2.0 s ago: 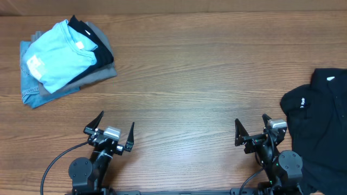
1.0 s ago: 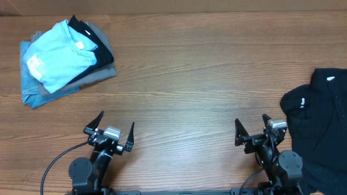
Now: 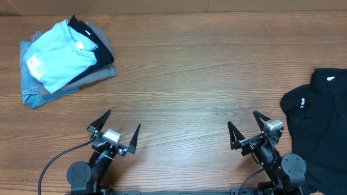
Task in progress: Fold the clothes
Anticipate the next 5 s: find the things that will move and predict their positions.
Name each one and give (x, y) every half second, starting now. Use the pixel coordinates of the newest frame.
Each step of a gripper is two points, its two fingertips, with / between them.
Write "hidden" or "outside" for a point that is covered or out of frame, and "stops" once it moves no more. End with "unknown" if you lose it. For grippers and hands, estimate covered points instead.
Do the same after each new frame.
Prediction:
black polo shirt: (329, 130) (329, 130) (329, 130) (329, 130) (329, 130) (327, 129) (261, 112) (239, 108) (234, 107) (234, 107) (228, 106)
robot's left gripper: (109, 110)/(137, 122) (107, 96)/(137, 114) (109, 62)/(134, 71) (113, 75)/(137, 80) (114, 77)/(138, 82) (114, 78)/(138, 83) (113, 79)/(137, 84) (113, 75)/(138, 81) (154, 76)/(177, 89) (158, 80)/(176, 84) (167, 79)/(172, 81)
robot's right gripper: (229, 122)/(254, 112) (233, 114)/(256, 104) (231, 79)/(257, 80) (285, 76)/(304, 95) (287, 98)/(302, 116) (287, 107)/(290, 111) (192, 91)/(194, 92) (188, 89)/(196, 89) (247, 64)/(265, 72) (251, 76)/(269, 84) (251, 82)/(270, 90)

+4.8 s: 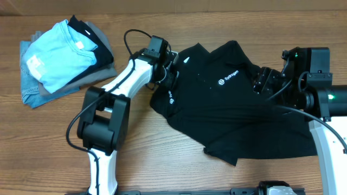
black polo shirt: (234, 107) (218, 104) (203, 102) (195, 100) (208, 98) (222, 96) (222, 96) (222, 96) (225, 96) (228, 95) (228, 95)
robot's left gripper: (164, 79)/(176, 82) (155, 82)/(155, 82) (120, 86)/(120, 86) (112, 61)/(120, 60) (107, 61)/(117, 61) (106, 64)/(124, 63) (108, 68)/(133, 67) (115, 82)/(141, 83) (142, 100)/(157, 103) (142, 105)/(159, 108) (149, 115)/(168, 118)
robot's right gripper: (251, 81)/(269, 89) (256, 84)/(275, 93) (263, 93)/(281, 104) (277, 114)/(291, 127) (281, 124)/(282, 124) (320, 62)/(337, 84) (283, 104)/(298, 122) (264, 128)/(276, 142) (295, 128)/(296, 129) (299, 110)/(320, 131) (287, 98)/(303, 118)

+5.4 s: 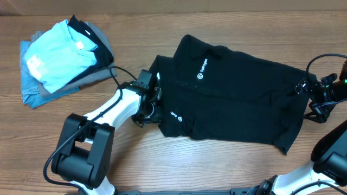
black polo shirt: (228, 95) (218, 102) (208, 109) (197, 115) (201, 115) (205, 114) (207, 114) (201, 111) (191, 106) (193, 105) (199, 102)
robot's left gripper: (152, 121)/(161, 121) (156, 122)/(161, 121) (123, 136)/(123, 136) (107, 120)/(115, 119) (121, 86)/(135, 85) (140, 76)/(155, 77) (155, 68)/(170, 71) (149, 66)/(152, 67) (127, 54)/(135, 53) (126, 27)/(139, 26) (118, 29)/(132, 30)
robot's right gripper: (286, 97)/(303, 117) (286, 96)/(302, 115) (286, 96)/(301, 115) (270, 95)/(285, 108) (275, 107)/(280, 113) (292, 106)/(292, 106) (286, 91)/(296, 104) (286, 85)/(296, 99) (274, 98)/(285, 110) (265, 112)/(272, 121) (278, 108)/(278, 108)

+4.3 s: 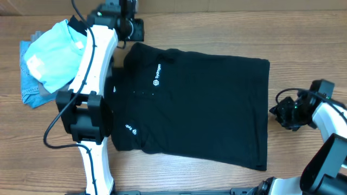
black polo shirt: (191, 106) (197, 103) (203, 101) stops
robot's left gripper: (130, 33)/(142, 33) (121, 26)/(135, 26) (116, 33)/(131, 33) (93, 44)/(115, 46) (117, 79)/(134, 78) (127, 111)/(142, 111) (127, 112)/(141, 112) (120, 100)/(137, 100) (111, 116)/(135, 114) (118, 134)/(141, 130) (118, 134)/(142, 130)
robot's right gripper: (270, 111)/(276, 119) (267, 113)/(267, 113) (294, 86)/(299, 94) (282, 98)/(289, 107) (274, 109)/(278, 113) (284, 98)/(284, 98) (279, 115)/(284, 121) (278, 121)/(285, 129) (268, 133)/(275, 145) (266, 141)/(271, 155) (270, 141)/(277, 155)

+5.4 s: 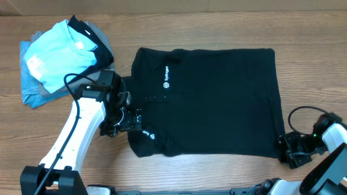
robot's left gripper: (118, 132)/(143, 127) (118, 130)/(143, 126) (118, 135)/(143, 131) (138, 132)/(157, 131) (134, 143)/(155, 144) (135, 124)/(157, 126) (138, 130)/(152, 131) (124, 127)/(146, 127) (142, 130)/(156, 133) (147, 137)/(147, 137) (144, 122)/(144, 122)
robot's right gripper: (274, 147)/(281, 163) (271, 150)/(271, 150) (280, 142)/(280, 142) (281, 141)/(281, 141) (281, 141)/(281, 141) (281, 141)/(281, 141) (281, 140)/(281, 140) (281, 140)/(281, 141) (281, 140)/(281, 141) (281, 141)/(281, 141) (278, 133)/(278, 133)

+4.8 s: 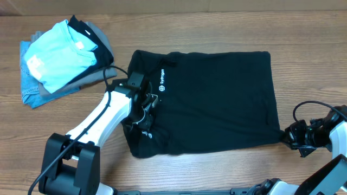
black polo shirt: (198, 102) (198, 101) (198, 100) (198, 97) (196, 93) (196, 92) (196, 92) (196, 92) (196, 92) (199, 96) (199, 96)
robot's left gripper: (146, 128)/(146, 128) (140, 117)/(140, 117) (137, 123)/(137, 123) (136, 124)/(136, 124) (130, 102)/(130, 102) (126, 102)/(126, 102) (113, 95)/(130, 100) (112, 108)/(131, 110) (118, 114)/(137, 116) (121, 109)/(142, 110) (130, 106)/(142, 107)
robot's right gripper: (279, 139)/(279, 139) (275, 141)/(275, 141) (276, 142)/(278, 146) (272, 142)/(272, 142) (284, 118)/(284, 118) (274, 102)/(274, 102) (272, 90)/(279, 105) (275, 113)/(282, 128) (269, 118)/(269, 120) (273, 133)/(275, 137) (272, 128)/(278, 140)

